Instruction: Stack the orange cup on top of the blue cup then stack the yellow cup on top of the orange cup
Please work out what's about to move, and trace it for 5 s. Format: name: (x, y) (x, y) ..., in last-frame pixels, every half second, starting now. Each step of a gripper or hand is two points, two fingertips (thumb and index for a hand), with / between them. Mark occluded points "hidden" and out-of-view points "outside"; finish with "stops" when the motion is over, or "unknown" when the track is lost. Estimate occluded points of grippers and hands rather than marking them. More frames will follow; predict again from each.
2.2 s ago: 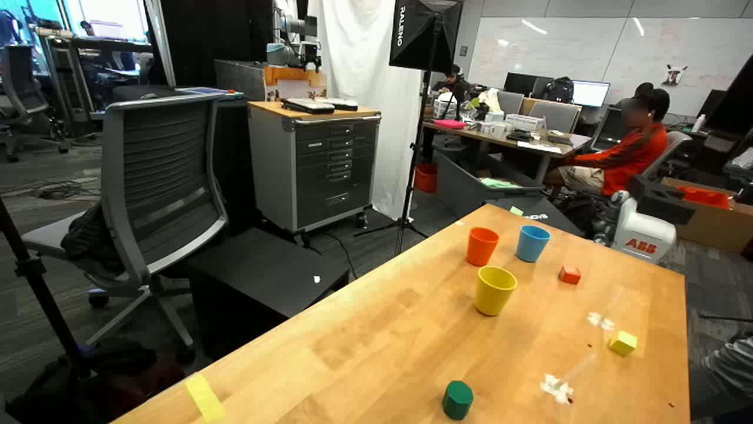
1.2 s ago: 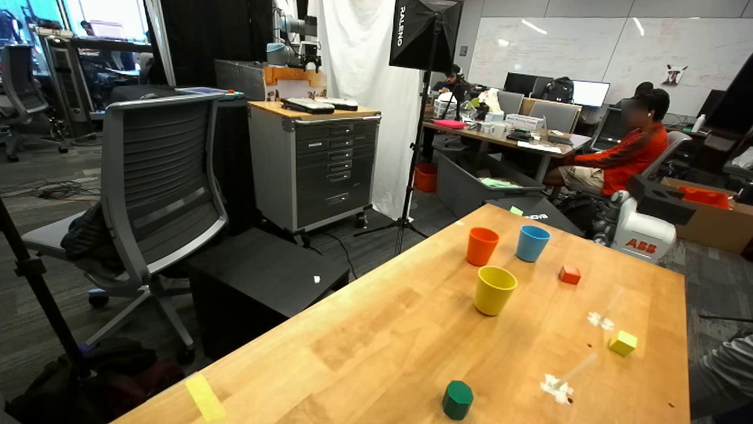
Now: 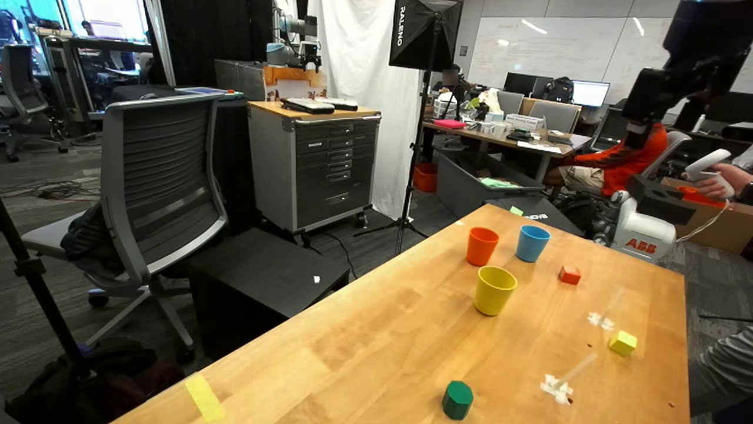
operator's hand: (714, 166)/(697, 183) (698, 180)/(680, 197) outside outside outside outside (707, 194)/(691, 206) outside outside (700, 228)/(683, 240) (668, 238)/(653, 249)
gripper: (682, 128)/(637, 146) (610, 120)/(564, 134) (570, 124)/(523, 139) (562, 127)/(516, 142) (566, 150)/(521, 166) (551, 173)/(508, 187) (550, 157)/(509, 170) (550, 163)/(509, 177) (535, 190)/(496, 204) (523, 192)/(488, 206) (515, 203)/(480, 216)

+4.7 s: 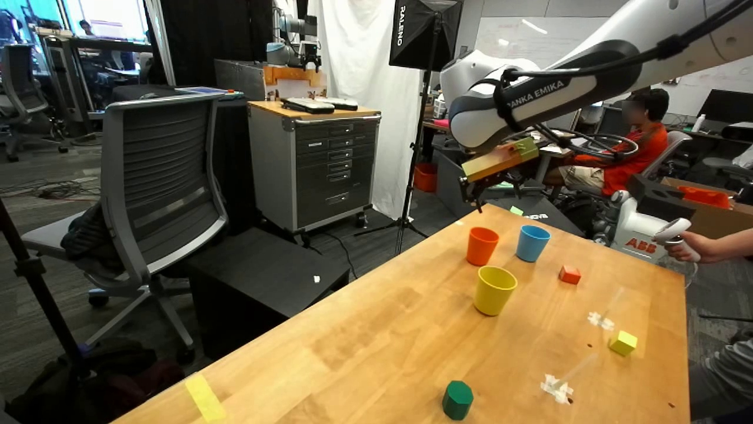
operator's hand: (682, 234)/(666, 246) (655, 242)/(642, 252) (646, 244)/(633, 253) (653, 252)/(641, 257) (656, 256)/(645, 260) (649, 255)/(638, 258) (642, 253)/(632, 256) (647, 235)/(632, 244) outside outside outside
gripper: (519, 197)/(483, 210) (515, 208)/(480, 221) (517, 210)/(483, 224) (519, 214)/(484, 227) (526, 222)/(493, 236) (535, 225)/(501, 239) (537, 224)/(503, 239) (532, 222)/(498, 236) (523, 194)/(488, 208) (500, 156)/(464, 170) (472, 186)/(435, 198)

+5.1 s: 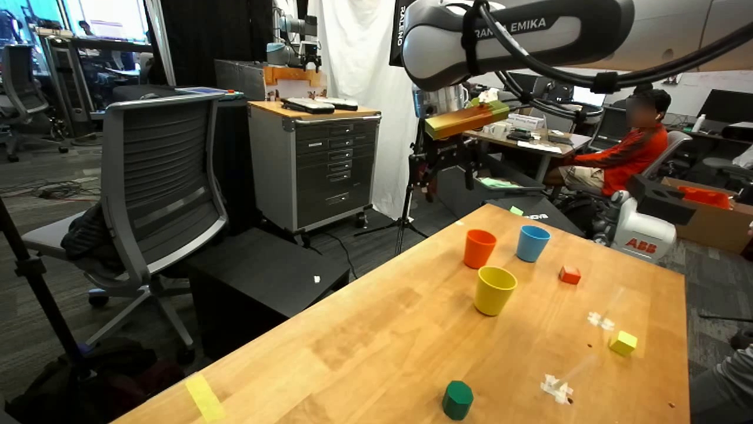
operator's hand: outside outside (719, 240)/(698, 252) (678, 254)/(670, 262) (658, 252)/(652, 259) (646, 247)/(640, 254) outside outside outside (737, 221)/(727, 231) (732, 216)/(718, 229)
gripper: (471, 189)/(434, 202) (486, 209)/(451, 223) (503, 217)/(468, 230) (505, 224)/(470, 235) (506, 232)/(471, 243) (511, 228)/(477, 239) (515, 219)/(480, 230) (515, 222)/(480, 234) (498, 220)/(464, 230) (494, 241)/(460, 249) (493, 242)/(459, 251)

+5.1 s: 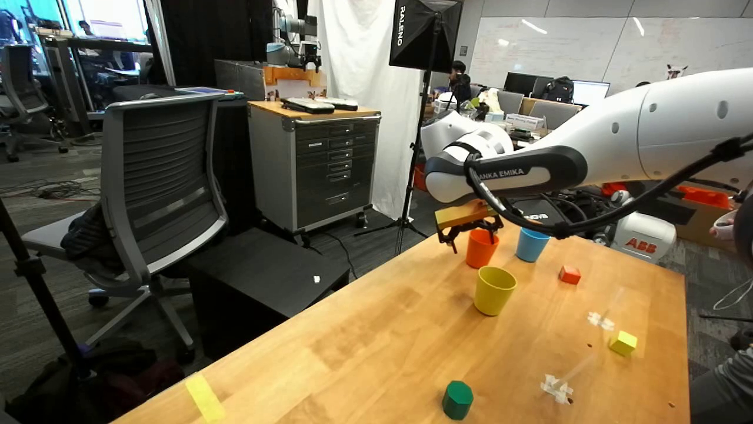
orange cup: (481, 247) (481, 247) (481, 247) (481, 247) (481, 247) (481, 247) (481, 247) (480, 247) (478, 245) (475, 238) (473, 228)
operator's hand: (730, 213)/(714, 228) (723, 204)/(703, 216) (712, 203)/(685, 213) (702, 203)/(668, 211) outside outside outside outside outside outside outside
gripper: (493, 242)/(459, 251) (494, 240)/(460, 248) (496, 234)/(462, 243) (503, 230)/(469, 237) (504, 231)/(470, 239) (498, 237)/(465, 244) (481, 241)/(451, 245) (476, 252)/(461, 254) (470, 251)/(468, 251) (466, 239)/(463, 239) (462, 227)/(460, 228)

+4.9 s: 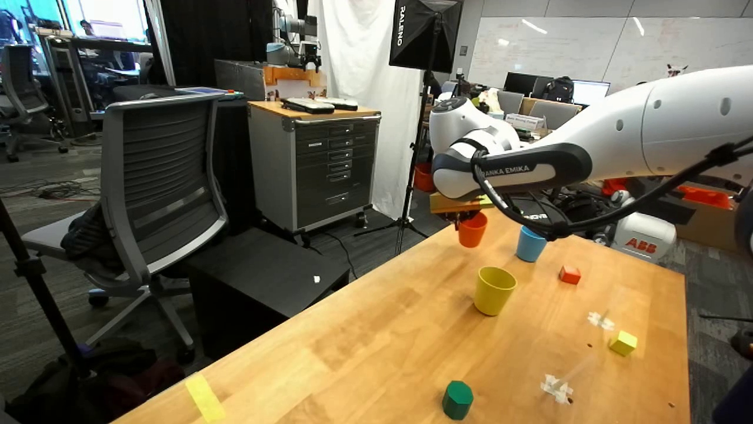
orange cup: (472, 228) (478, 226) (497, 227) (494, 211) (503, 207) (518, 208) (533, 209) (536, 210) (535, 211) (537, 213) (545, 220)
gripper: (462, 228)/(459, 228) (468, 226)/(466, 227) (486, 228)/(484, 228) (483, 214)/(482, 214) (482, 196)/(480, 196) (507, 205)/(505, 205) (525, 210)/(523, 210) (525, 211)/(524, 211) (525, 211)/(523, 211) (525, 212)/(523, 212) (533, 219)/(531, 219)

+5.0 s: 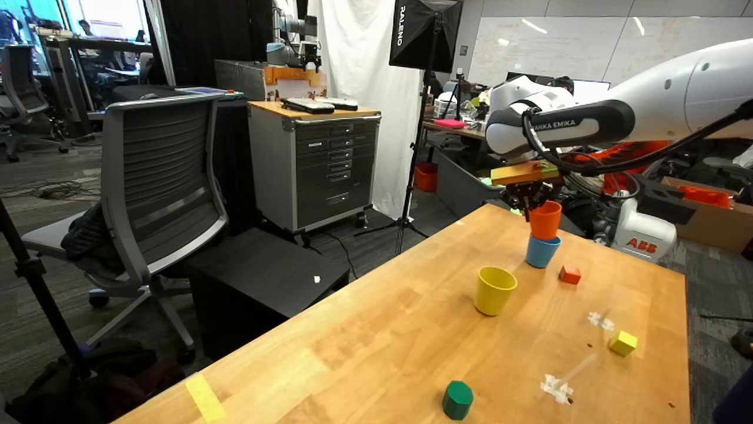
orange cup: (545, 220) (553, 230) (544, 228) (537, 231) (533, 236) (533, 240) (528, 234) (516, 230) (500, 233) (488, 238) (480, 239)
blue cup: (542, 249) (545, 249) (541, 246) (536, 243) (534, 244) (535, 246) (531, 240) (516, 236) (498, 239) (486, 244) (479, 247)
gripper: (533, 219)/(531, 219) (544, 230)/(542, 230) (534, 227)/(532, 227) (527, 229)/(525, 229) (527, 233)/(515, 232) (532, 238)/(503, 235) (521, 237)/(506, 234) (510, 229)/(507, 228) (488, 232)/(486, 231) (478, 238)/(475, 238) (467, 240)/(464, 240)

